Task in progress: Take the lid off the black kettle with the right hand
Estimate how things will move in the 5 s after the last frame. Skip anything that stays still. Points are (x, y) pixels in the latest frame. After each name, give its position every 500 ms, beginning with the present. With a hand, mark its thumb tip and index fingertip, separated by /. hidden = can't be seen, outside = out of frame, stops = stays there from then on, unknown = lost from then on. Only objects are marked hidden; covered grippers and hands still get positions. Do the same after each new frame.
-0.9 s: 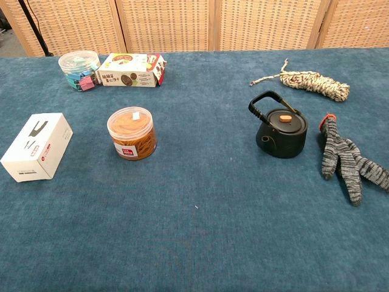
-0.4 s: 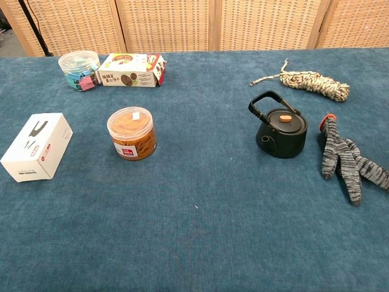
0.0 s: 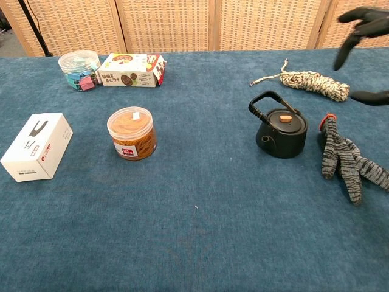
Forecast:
black kettle lid with orange knob: (286, 121) (286, 121) (286, 121) (286, 121) (286, 121) (286, 121) (285, 121) (285, 121) (283, 117) (287, 106) (310, 98)
right robot hand: (351, 96)/(336, 69) (286, 105)/(278, 91) (279, 119)/(269, 103) (287, 126)/(277, 110) (290, 127)/(282, 112) (292, 129)/(282, 113) (292, 129)/(281, 115) (290, 128)/(280, 116) (288, 124)/(279, 112) (292, 112)/(283, 100) (314, 103)/(306, 91)

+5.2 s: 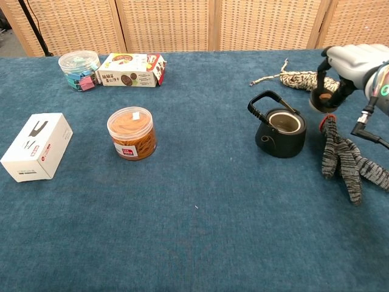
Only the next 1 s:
black kettle lid with orange knob: (324, 100) (340, 112) (332, 117)
right robot hand: (327, 105)/(320, 94) (343, 115)/(336, 105) (331, 91)/(323, 71)

